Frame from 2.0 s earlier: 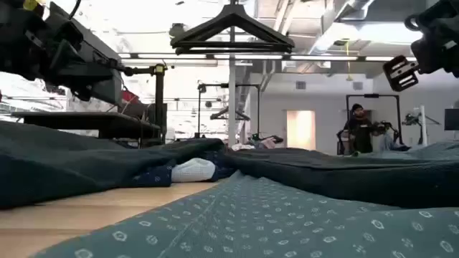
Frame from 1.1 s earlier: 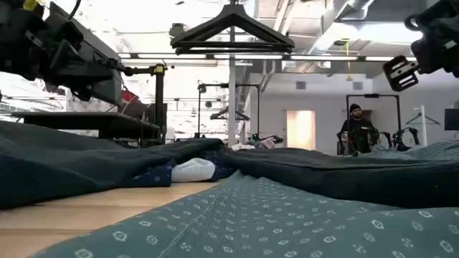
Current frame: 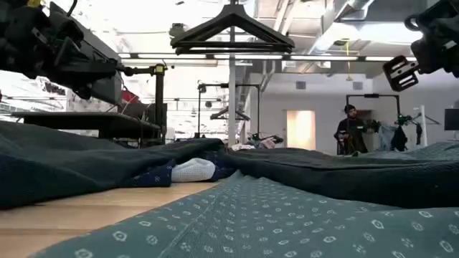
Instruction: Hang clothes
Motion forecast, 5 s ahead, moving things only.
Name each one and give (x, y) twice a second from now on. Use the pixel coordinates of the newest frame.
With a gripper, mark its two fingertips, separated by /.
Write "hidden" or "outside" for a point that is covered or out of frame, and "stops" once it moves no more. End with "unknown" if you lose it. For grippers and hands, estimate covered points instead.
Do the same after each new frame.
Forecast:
left gripper: (116, 71)/(113, 74) (132, 43)/(130, 47) (156, 37)/(153, 41) (169, 45)/(165, 49) (172, 44)/(167, 51) (174, 18)/(168, 26) (176, 4)/(170, 10) (181, 2)/(177, 7) (184, 8)/(182, 12) (185, 20)/(180, 25) (184, 29)/(179, 32)
right gripper: (388, 72)/(396, 88) (388, 72)/(396, 88) (388, 72)/(396, 88) (388, 72)/(396, 88) (388, 72)/(396, 88) (386, 75)/(395, 91) (388, 82)/(402, 97) (377, 54)/(389, 64) (357, 1)/(362, 6) outside (297, 12)/(300, 16)

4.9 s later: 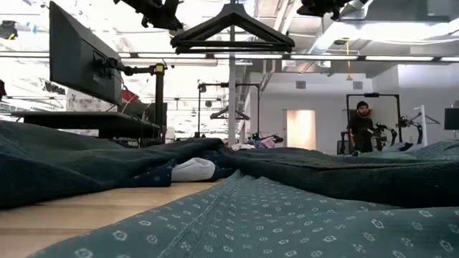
black hanger: (232, 27) (236, 27) (236, 27) (235, 27) (235, 27) (234, 26) (237, 24) (244, 18) (246, 4) (221, 6) (287, 25)
left gripper: (184, 27)/(179, 31) (185, 34)/(180, 37) (188, 38)/(182, 41) (189, 38)/(182, 42) (189, 38)/(182, 42) (189, 38)/(182, 42) (189, 38)/(183, 41) (190, 32)/(185, 33) (186, 12)/(181, 14) outside outside
right gripper: (296, 11)/(299, 14) (301, 19)/(304, 21) (303, 23)/(305, 25) (296, 29)/(299, 32) (289, 32)/(292, 36) (283, 32)/(285, 37) (275, 26)/(278, 32) (278, 21)/(281, 26) outside outside outside

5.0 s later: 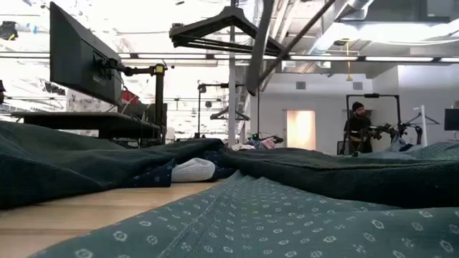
black hanger: (287, 25) (380, 43) (390, 85) (394, 125) (373, 160) stops
teal patterned shirt: (280, 219) (280, 219) (287, 219) (293, 219) stops
left gripper: outside outside outside outside (202, 4)/(199, 6) (198, 19)/(190, 22) (187, 33)/(180, 37) (186, 37)/(179, 40) stops
right gripper: outside outside outside (360, 71)/(368, 78) (323, 48)/(334, 60) (292, 24)/(299, 33) (287, 30)/(295, 37) (284, 32)/(290, 38) (282, 33)/(287, 39) (282, 32)/(289, 38) (276, 34)/(280, 40)

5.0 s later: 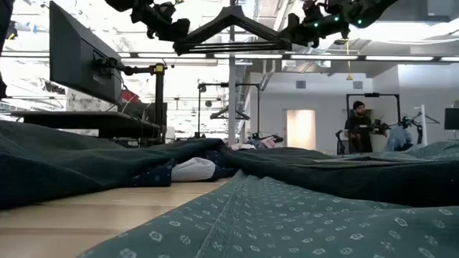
black hanger: (233, 29) (234, 28) (242, 26) (240, 14) (227, 10) hidden (312, 125) (341, 164) stops
left gripper: (186, 39)/(179, 43) (186, 39)/(179, 43) (190, 38)/(181, 41) (191, 21)/(184, 24) outside outside outside (200, 9)/(197, 11) (192, 28)/(186, 31) (186, 40)/(179, 44) (186, 43)/(178, 47)
right gripper: (276, 34)/(280, 40) (274, 33)/(278, 38) (279, 27)/(282, 31) (297, 0)/(301, 2) outside outside (377, 50)/(385, 55) (331, 29)/(334, 47) (302, 22)/(307, 34) (285, 25)/(291, 32) (284, 36)/(289, 41)

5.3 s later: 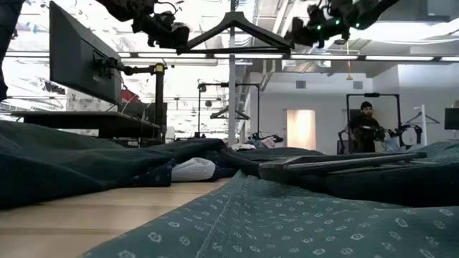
black hanger: (235, 33) (234, 33) (235, 32) (237, 31) (242, 30) (248, 18) (254, 11) (274, 26) (295, 40) (314, 74) (335, 124)
left gripper: (186, 47)/(179, 50) (185, 46)/(178, 50) (185, 46)/(178, 49) (185, 47)/(178, 49) (188, 46)/(181, 48) (193, 37)/(185, 38) (190, 21)/(183, 24) (194, 9)/(189, 11) (206, 6)/(199, 11) (215, 14)/(206, 22) (217, 24)/(210, 33)
right gripper: (283, 37)/(288, 43) (283, 38)/(287, 43) (277, 36)/(280, 41) (272, 32)/(275, 37) (278, 26)/(281, 31) (290, 4)/(293, 9) outside outside outside outside outside

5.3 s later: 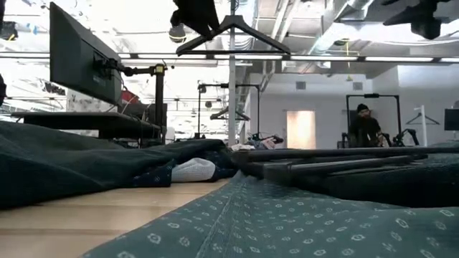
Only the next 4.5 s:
black hanger: (373, 162) (373, 162) (373, 162) (373, 162) (385, 160) (393, 160) (395, 160) (406, 157) stops
black hanger: (344, 167) (344, 167) (344, 167) (344, 167) (399, 165) (412, 164) (417, 165) (433, 161) stops
black hanger: (348, 153) (348, 153) (348, 153) (348, 153) (396, 146) (409, 148) (412, 149) (418, 149) stops
teal patterned shirt: (293, 219) (293, 219) (293, 219) (293, 219) (348, 220) (356, 220) (361, 220) (375, 219) stops
dark corduroy shirt: (351, 176) (351, 176) (351, 176) (351, 176) (359, 174) (359, 174) (361, 175) (365, 175) stops
dark green garment: (75, 163) (75, 163) (75, 163) (75, 163) (71, 163) (65, 163) (63, 163) (57, 163) stops
navy patterned shirt: (185, 171) (185, 171) (185, 171) (185, 171) (180, 171) (171, 171) (168, 171) (157, 171) stops
left gripper: (219, 30)/(212, 40) (221, 74)/(215, 85) (199, 125)/(195, 132) (180, 151)/(171, 154) (172, 154)/(162, 154) (167, 156)/(156, 156) (165, 157)/(154, 157) (155, 157)/(143, 157) stops
right gripper: (381, 4)/(383, 24) (344, 4)/(341, 16) (305, 49)/(308, 66) (262, 134)/(269, 143) (329, 158)/(339, 161) (356, 150)/(368, 150) (354, 163)/(368, 161) (396, 166)/(411, 164) (399, 165)/(416, 164) (399, 163)/(414, 162)

